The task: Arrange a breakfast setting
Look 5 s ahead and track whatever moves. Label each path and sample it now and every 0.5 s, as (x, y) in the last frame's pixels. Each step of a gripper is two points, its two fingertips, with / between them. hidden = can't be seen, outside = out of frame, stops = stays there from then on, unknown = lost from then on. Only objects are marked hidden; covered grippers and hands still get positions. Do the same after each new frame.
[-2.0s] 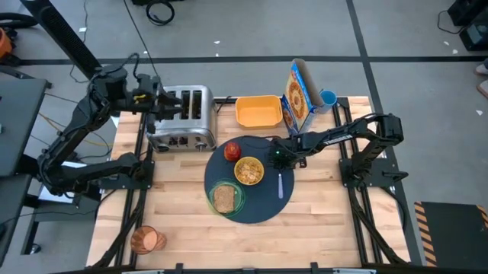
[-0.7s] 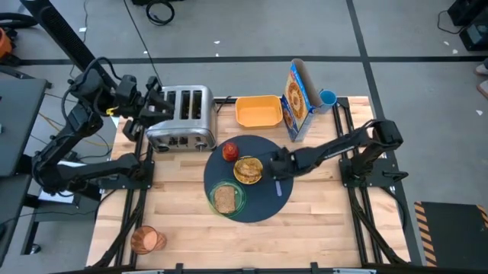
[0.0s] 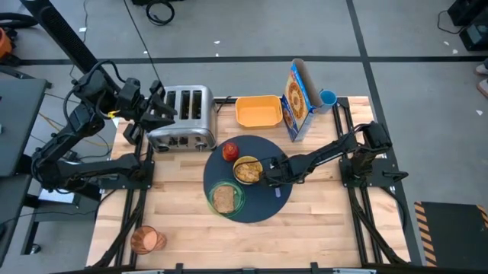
translucent orange cup: (148, 241) (148, 241) (148, 241) (148, 241) (148, 241) hidden hidden (148, 241) (151, 242) hidden (211, 180)
blue cereal box: (300, 100) (300, 100) (300, 100) (300, 100) (301, 100) (301, 100) (303, 100) (303, 100) (306, 100) (319, 100) (326, 102)
robot's left gripper: (179, 113)/(176, 121) (180, 113)/(176, 121) (179, 117)/(175, 125) (182, 147)/(176, 155) (192, 202)/(188, 209) (168, 244)/(171, 248) (147, 246)/(156, 252) (153, 246)/(163, 250) (163, 248)/(164, 249) (185, 224)/(185, 225) (209, 181)/(209, 182)
robot's right gripper: (273, 181)/(277, 180) (272, 183)/(275, 183) (273, 185)/(277, 185) (273, 179)/(281, 179) (280, 157)/(287, 155) (284, 159)/(289, 153) (292, 186)/(296, 177) (295, 188)/(299, 178) (308, 176)/(312, 167) (309, 170)/(314, 162) (307, 174)/(311, 165)

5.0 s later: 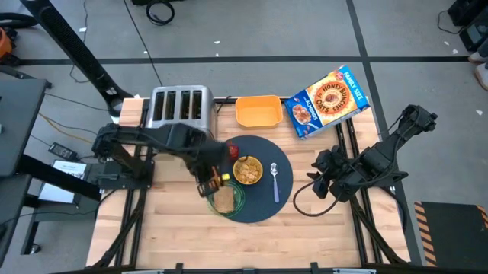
translucent orange cup: (211, 180) (229, 157) (247, 143) (258, 139) hidden hidden hidden hidden hidden hidden (268, 135)
robot's left gripper: (209, 181)/(209, 182) (218, 157)/(218, 157) (245, 148)/(245, 149) (254, 145)/(254, 145) (257, 142)/(257, 142) (257, 143)/(257, 143) (258, 144)/(257, 144) (258, 145)/(258, 145) (260, 143)/(258, 146) (259, 139)/(256, 146) (257, 132)/(255, 141)
robot's right gripper: (307, 174)/(311, 165) (300, 168)/(305, 161) (297, 156)/(304, 149) (297, 155)/(304, 148) (297, 154)/(304, 149) (297, 156)/(303, 150) (297, 156)/(303, 150) (297, 156)/(303, 150) (296, 157)/(303, 151) (296, 157)/(303, 151) (298, 146)/(305, 142)

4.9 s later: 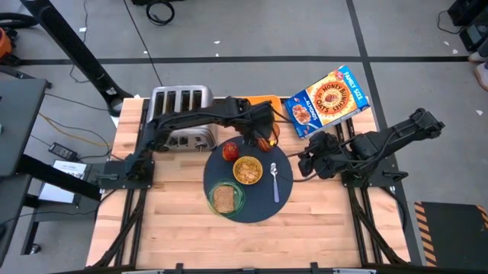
blue cereal box: (326, 102) (326, 102) (326, 102) (323, 101) (318, 100) (315, 99) (315, 100) (310, 97) (302, 99) stops
robot's left gripper: (259, 133)/(257, 142) (247, 135)/(246, 145) (235, 145)/(233, 155) (230, 149)/(229, 160) (230, 150)/(228, 160) (229, 155)/(227, 165) (229, 155)/(227, 165) (227, 156)/(225, 166) (228, 159)/(227, 170) (237, 161)/(236, 172) (238, 161)/(237, 172)
robot's right gripper: (297, 154)/(304, 149) (328, 108)/(338, 109) (333, 118)/(345, 127) (340, 115)/(348, 127) (325, 106)/(332, 115) (324, 109)/(330, 119) (316, 109)/(322, 118) (313, 107)/(317, 109) (309, 112)/(314, 110) (301, 119)/(308, 115) (299, 119)/(308, 115)

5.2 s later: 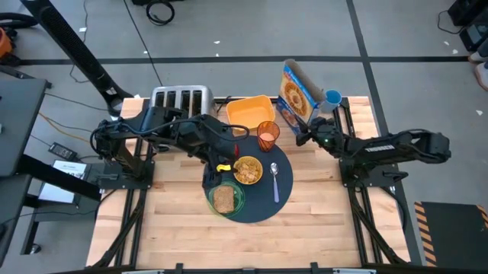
robot's left gripper: (238, 160)/(238, 171) (240, 163)/(240, 173) (240, 164)/(240, 174) (239, 164)/(239, 174) (252, 175)/(252, 185) (268, 182)/(268, 188) (256, 170)/(256, 170) (220, 160)/(220, 160) (199, 161)/(198, 162) (180, 156)/(180, 157) (183, 160)/(182, 161)
robot's right gripper: (299, 123)/(307, 120) (297, 127)/(304, 123) (294, 124)/(305, 119) (298, 114)/(310, 108) (311, 96)/(324, 89) (335, 113)/(334, 103) (340, 122)/(338, 119) (347, 124)/(346, 124) (315, 128)/(314, 127) (308, 145)/(308, 143) (313, 155)/(312, 153)

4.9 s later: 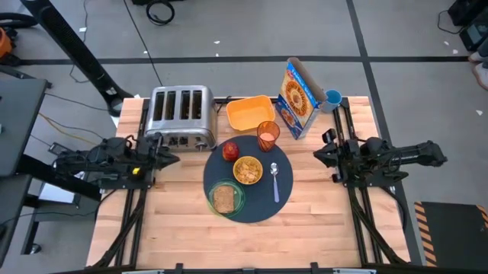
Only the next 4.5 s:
blue cereal box: (300, 98) (300, 98) (300, 98) (300, 98) (301, 98) (303, 97) (309, 96) (315, 96) (319, 96) (319, 96)
robot's left gripper: (181, 159)/(180, 160) (187, 170)/(187, 171) (191, 163)/(191, 164) stops
robot's right gripper: (312, 153)/(312, 151) (314, 155)/(314, 153) (307, 162)/(306, 160) stops

